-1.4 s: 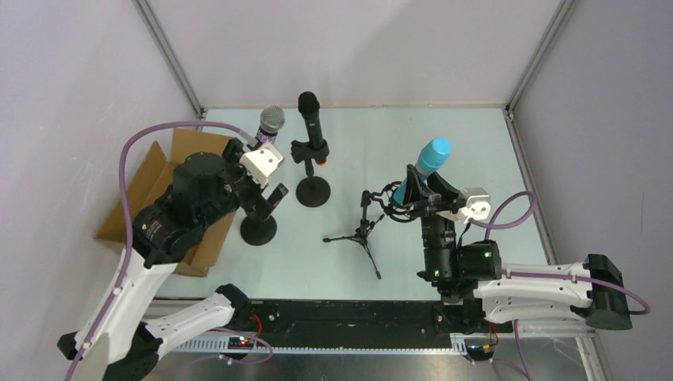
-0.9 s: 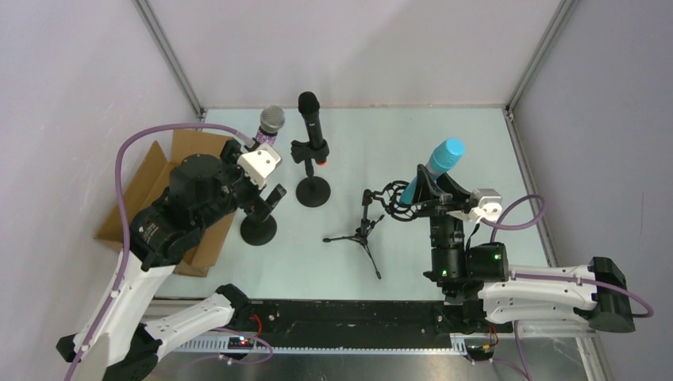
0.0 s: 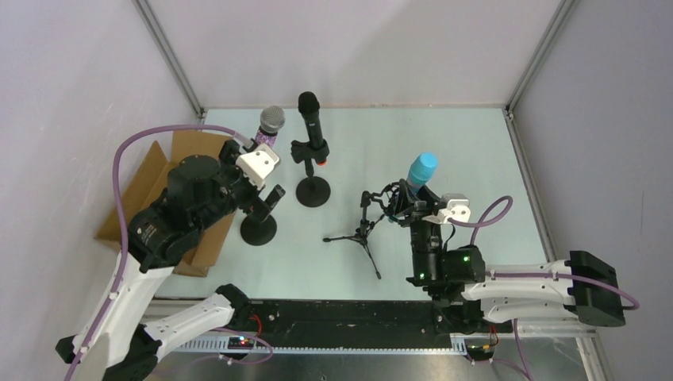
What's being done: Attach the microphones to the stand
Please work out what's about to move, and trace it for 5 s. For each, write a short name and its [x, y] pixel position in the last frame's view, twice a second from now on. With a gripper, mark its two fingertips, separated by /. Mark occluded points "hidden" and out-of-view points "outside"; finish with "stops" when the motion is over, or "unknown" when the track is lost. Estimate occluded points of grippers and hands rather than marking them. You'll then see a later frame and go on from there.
blue microphone: [414, 185] [403, 201] stops
purple glitter microphone: [262, 146] [262, 146] [262, 146] [262, 146] [262, 146] [262, 146] [265, 141] [271, 148] [285, 148] [286, 134] [286, 134]
black round-base microphone stand: [253, 211] [253, 211] [253, 211] [253, 211] [253, 211] [253, 211] [246, 200] [250, 188] stops
robot's left gripper: [251, 161]/[280, 190] [252, 161]/[281, 190] [252, 161]/[281, 190] [253, 155]/[283, 183] [211, 134]/[249, 148] [205, 177]/[240, 181] [211, 196]/[243, 195] [221, 179]/[250, 179] stops
robot's right gripper: [404, 179]/[417, 179] [396, 184]/[433, 186] [430, 166]/[466, 168] [448, 175]/[482, 183] [469, 167]/[495, 185] [457, 180]/[482, 197] [464, 190]/[491, 205] [476, 187]/[503, 205] [460, 187]/[489, 198] [456, 184]/[485, 192] [455, 185]/[484, 193]

